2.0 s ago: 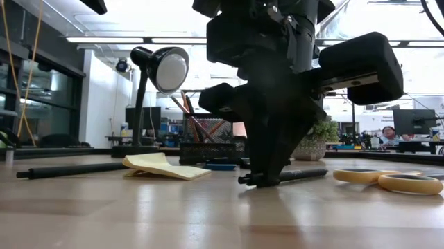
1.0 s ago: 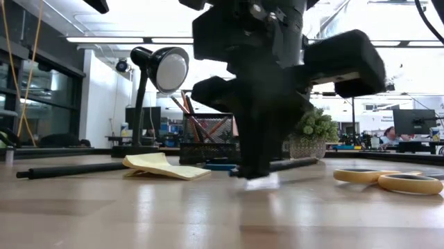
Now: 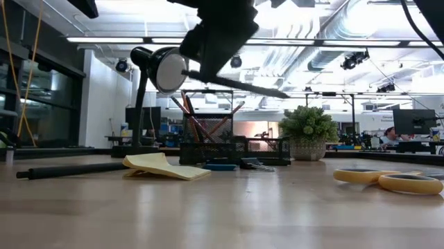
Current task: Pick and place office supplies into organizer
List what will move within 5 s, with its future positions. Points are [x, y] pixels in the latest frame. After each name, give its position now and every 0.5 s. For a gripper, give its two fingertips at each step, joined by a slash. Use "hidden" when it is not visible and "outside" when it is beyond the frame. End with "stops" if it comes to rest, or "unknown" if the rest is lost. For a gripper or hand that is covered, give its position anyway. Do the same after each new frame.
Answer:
black pen: [236, 84] [216, 78] [186, 64] [187, 66] [186, 85] [190, 91] [192, 100] [167, 132] [130, 158] stops
robot's left gripper: [93, 17]/[93, 17] [77, 8]/[77, 8] [70, 10]/[70, 10] [69, 11]/[69, 11] [69, 11]/[69, 11] [68, 11]/[68, 11] [68, 11]/[68, 11] [67, 11]/[66, 11] [68, 11]/[68, 11] [87, 5]/[87, 5] [91, 3]/[91, 3]
robot's right gripper: [208, 80]/[206, 81] [192, 72]/[192, 74] [167, 52]/[168, 53] [171, 54]/[171, 55] [165, 72]/[166, 73] [173, 81]/[173, 82] [177, 83]/[177, 83] [173, 78]/[173, 78] [176, 57]/[176, 57] outside outside

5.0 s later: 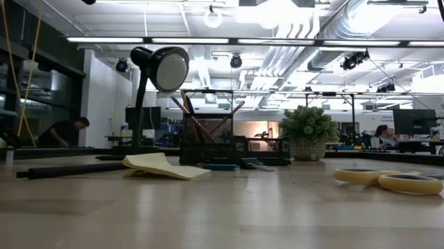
robot's left gripper: [91, 3]/[91, 3] [92, 2]/[91, 2] [92, 45]/[92, 45] [115, 71]/[115, 71] [122, 78]/[122, 78] [98, 110]/[98, 110] [92, 114]/[92, 114] [83, 103]/[83, 103] [43, 140]/[37, 135] [25, 182]/[17, 185] [33, 182]/[33, 184]
robot's right gripper: outside outside outside [258, 24]/[258, 24] [289, 88]/[289, 88] [303, 113]/[302, 114] [279, 102]/[279, 103] [279, 102]/[278, 102] [271, 95]/[271, 95] [268, 88]/[268, 89] [269, 85]/[269, 86]

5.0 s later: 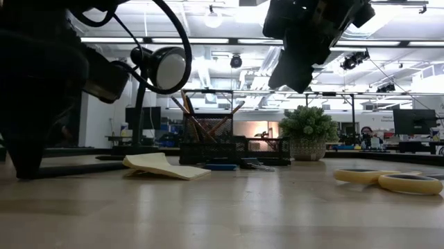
black pen: [78, 169] [76, 169] [80, 168] [89, 143] [114, 107] [154, 68] [170, 80] [186, 92] [185, 94] [185, 95] [185, 101]
robot's left gripper: [33, 182]/[33, 184] [35, 185]/[38, 187] [51, 179]/[51, 179] [50, 153]/[50, 153] [74, 114]/[74, 114] [124, 71]/[124, 71] [136, 70]/[136, 70] [160, 84]/[159, 84] [160, 87]/[160, 87] stops

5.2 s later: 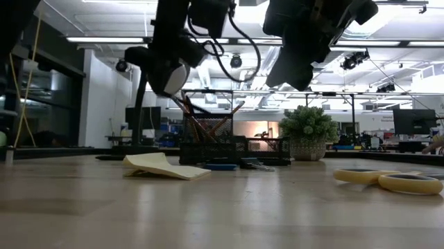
black pen: [186, 103] [194, 100] [199, 100] [198, 106] [201, 115] [206, 133] stops
robot's left gripper: [158, 94]/[158, 94] [163, 97]/[163, 97] [173, 89]/[173, 89] [174, 96]/[174, 96] [175, 97]/[173, 97] [174, 98]/[171, 99] [168, 60]/[166, 61] [147, 60]/[146, 61] [146, 70]/[143, 70] [143, 112]/[141, 113] [134, 127]/[132, 128]

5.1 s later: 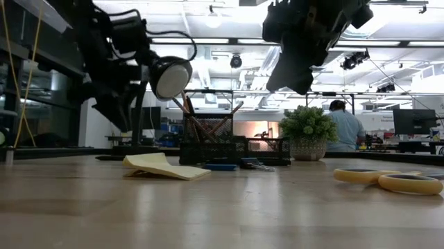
robot's left gripper: [131, 131]/[129, 132] [116, 149]/[114, 151] [113, 151]/[111, 152] [108, 153]/[106, 154] [101, 162]/[99, 163] [98, 163]/[98, 164] [95, 158]/[95, 159] [101, 145]/[101, 145] [99, 142]/[99, 142] [133, 133]/[133, 133] [150, 142]/[146, 141]
robot's right gripper: [267, 88]/[267, 89] [265, 90]/[265, 90] [266, 89]/[266, 90] [265, 88]/[265, 89] [265, 88]/[265, 89] [264, 88]/[264, 89] [265, 88]/[265, 89] [274, 93]/[274, 94] [278, 91]/[278, 92] stops

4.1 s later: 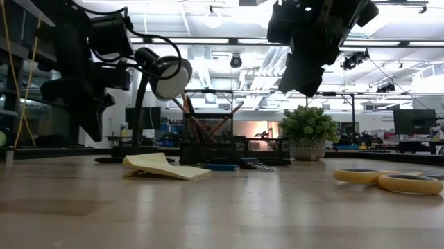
robot's left gripper: [101, 142]/[101, 142] [137, 136]/[136, 136] [152, 143]/[149, 143] [161, 148]/[160, 148] [167, 159]/[164, 161] [161, 163]/[159, 164] [159, 164]/[159, 164] [161, 160]/[161, 160] [159, 153]/[159, 153] [160, 150]/[159, 150] [168, 143]/[161, 146]

